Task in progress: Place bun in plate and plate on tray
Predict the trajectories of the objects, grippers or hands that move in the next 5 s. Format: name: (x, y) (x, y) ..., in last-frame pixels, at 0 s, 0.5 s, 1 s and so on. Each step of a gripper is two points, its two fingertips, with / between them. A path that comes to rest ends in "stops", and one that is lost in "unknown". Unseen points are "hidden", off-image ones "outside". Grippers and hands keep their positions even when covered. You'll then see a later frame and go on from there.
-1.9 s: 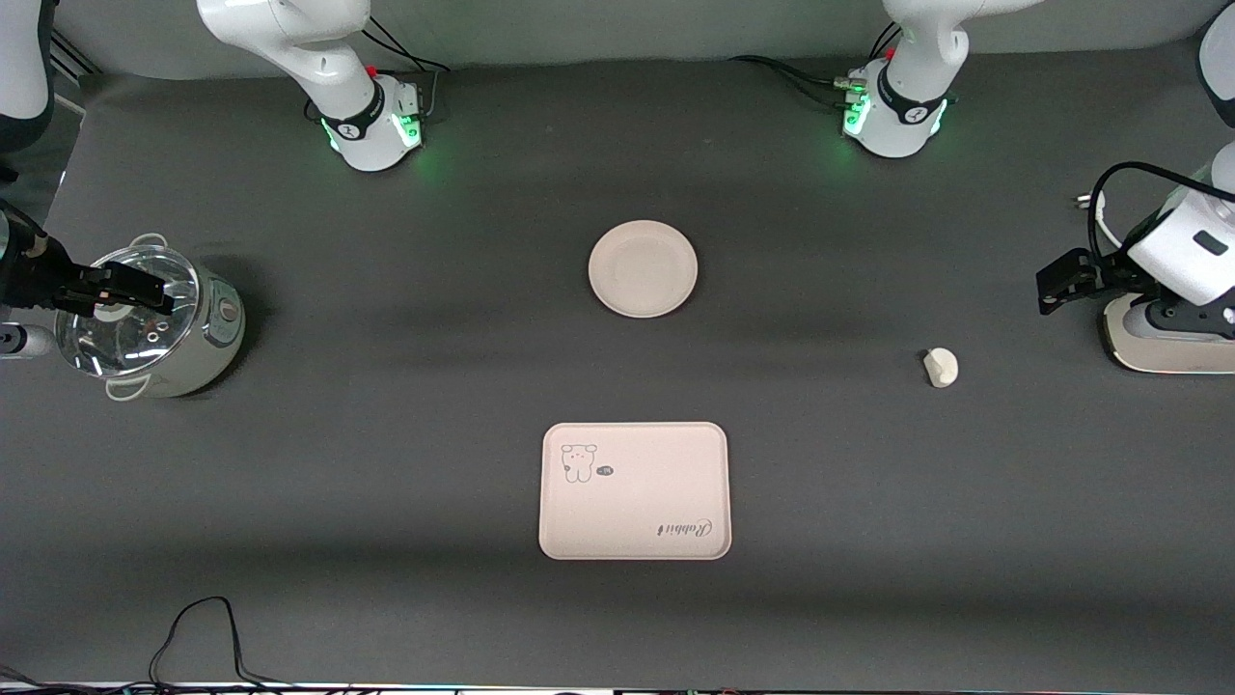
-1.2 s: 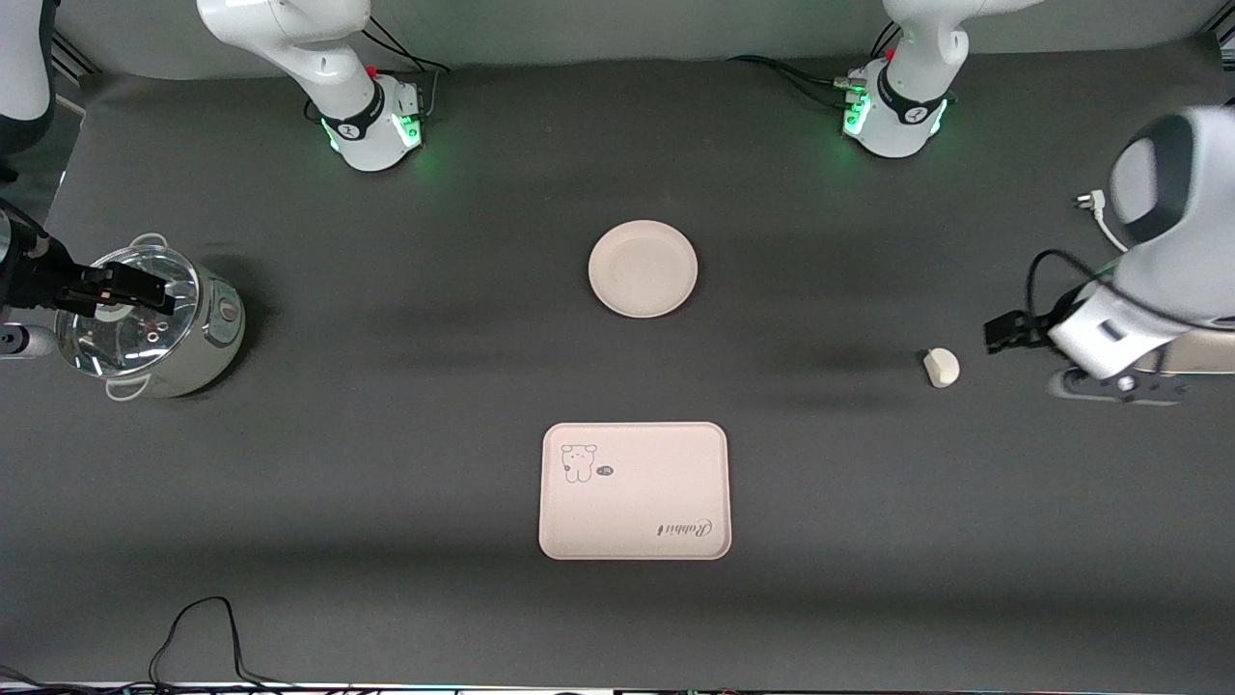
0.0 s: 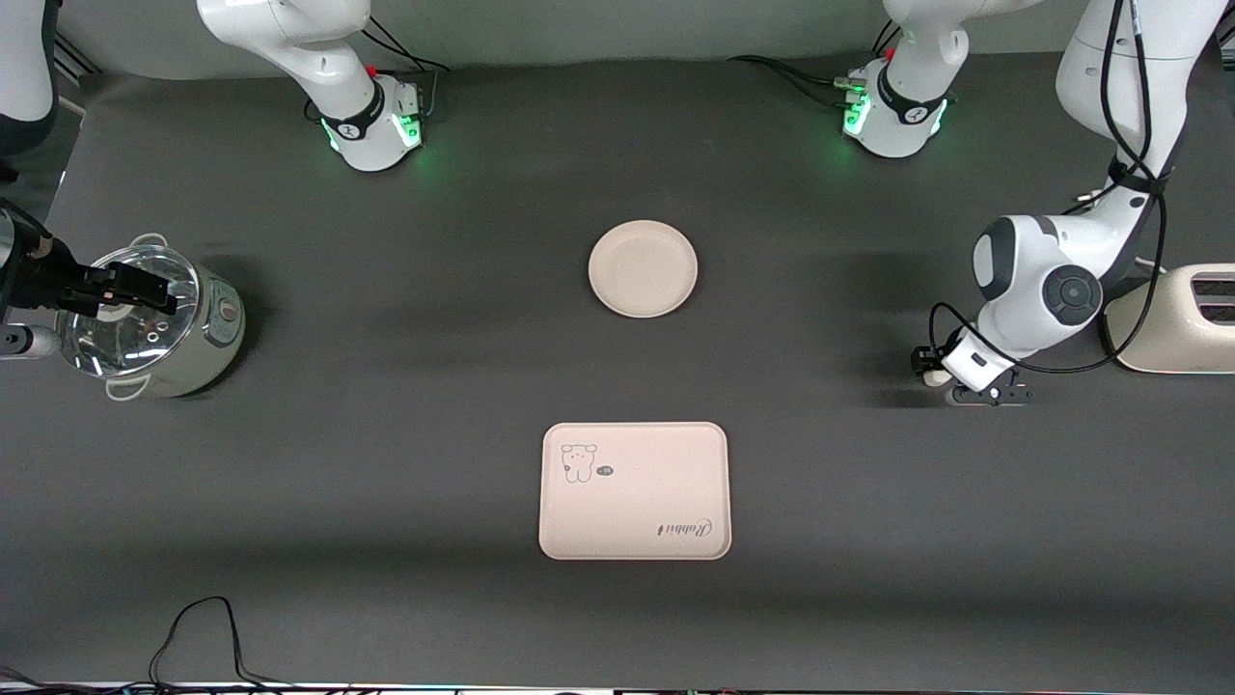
white bun: (940, 367) (899, 361) hidden hidden hidden hidden (660, 290) hidden (660, 290) stops
robot's left gripper: (918, 370)/(951, 370) (883, 356)/(891, 356) (703, 283)/(708, 283) (634, 279)/(639, 279) (627, 287)/(652, 286) (616, 287)/(665, 283) (617, 287)/(666, 283) (678, 335)/(734, 334) (923, 347)/(999, 345) (1061, 325)/(1136, 316) (1076, 307)/(1154, 298)
robot's right gripper: (99, 309)/(171, 307) (102, 309)/(173, 307) (102, 309)/(174, 307) (103, 309)/(174, 307) (103, 309)/(174, 307) (103, 309)/(174, 307) (105, 309)/(176, 307) (114, 308)/(184, 306) (288, 268)/(358, 268) (490, 173)/(558, 171) (534, 177)/(597, 169)

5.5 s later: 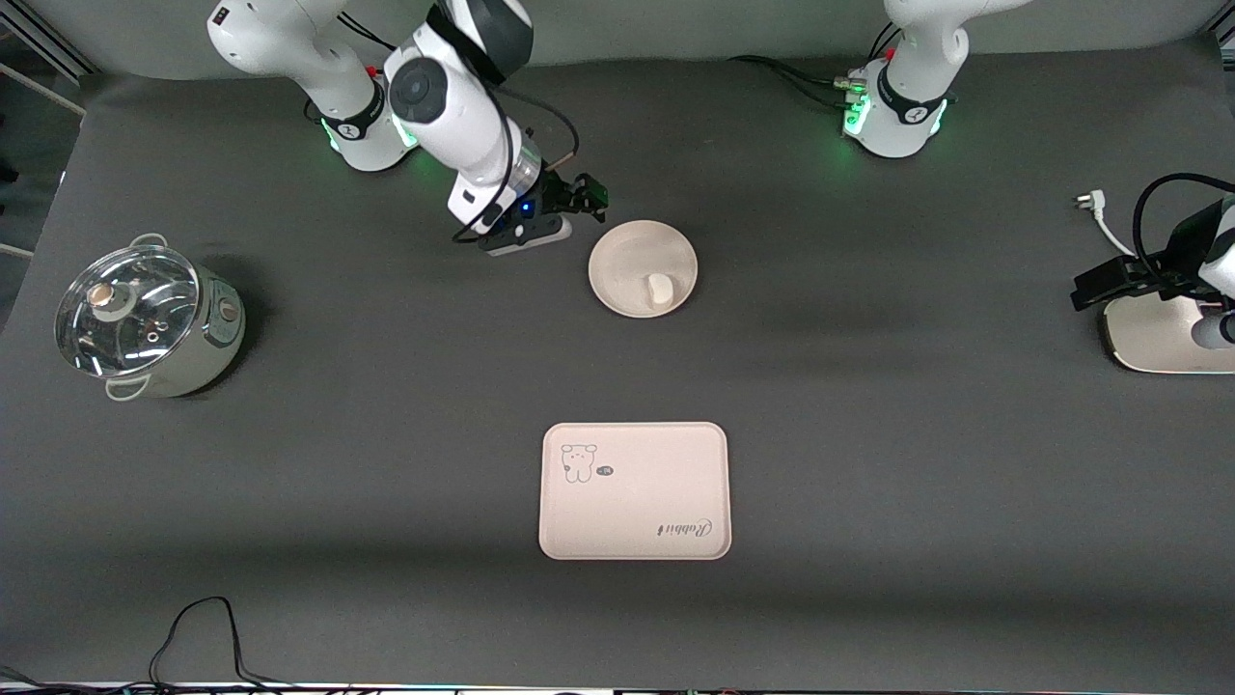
white bun: (660, 290) (660, 290) (660, 290) (660, 289) (661, 288) (662, 288) (651, 292) (644, 290) (649, 339) (655, 425) (662, 512)
round beige plate: (643, 268) (643, 268) (643, 268) (643, 268) (644, 268) (645, 268) (632, 271) (622, 267) (625, 313) (632, 396) (639, 479)
robot's right gripper: (549, 232)/(600, 219) (553, 274)/(597, 263) (561, 274)/(602, 264) (568, 273)/(609, 262) (585, 274)/(605, 268) (594, 273)/(596, 273) (586, 279)/(588, 278) (564, 274)/(565, 273) (567, 306)/(569, 306) (565, 424)/(567, 423) (574, 478)/(576, 478)

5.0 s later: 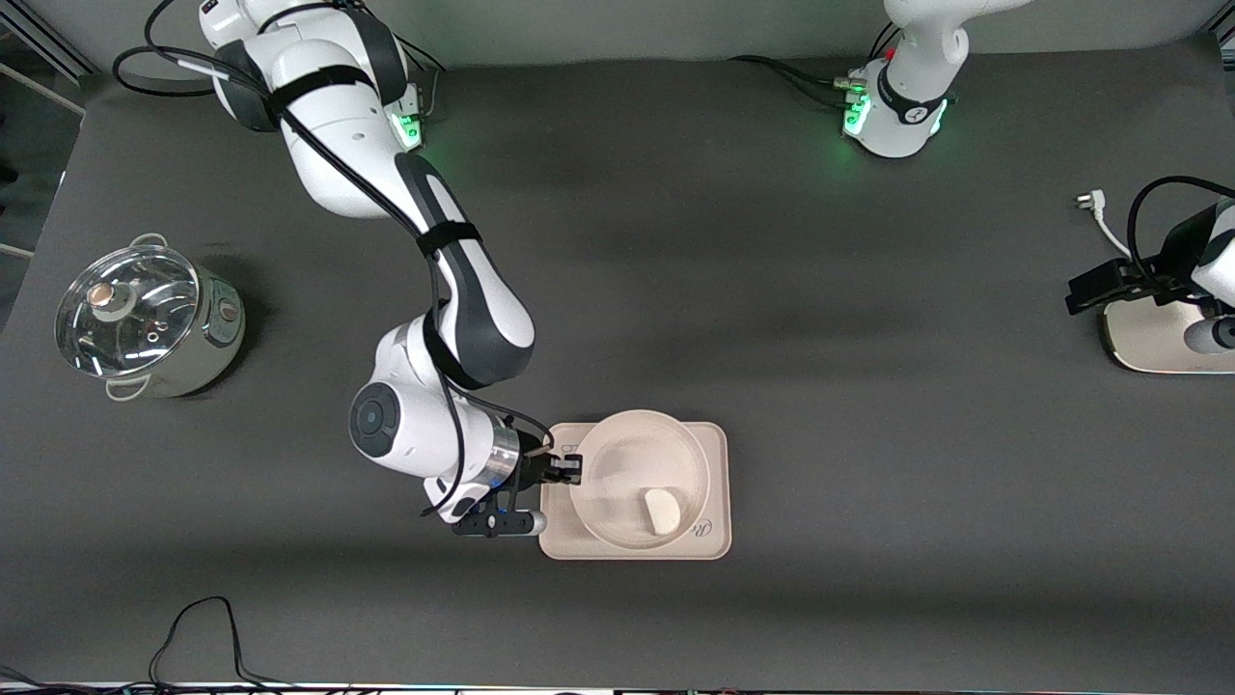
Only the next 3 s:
robot's right gripper: (574, 478)/(576, 478) (575, 485)/(577, 485) (575, 483)/(587, 483) (520, 480)/(571, 477) (345, 408)/(408, 407) (158, 304)/(229, 302) (102, 306)/(174, 306)

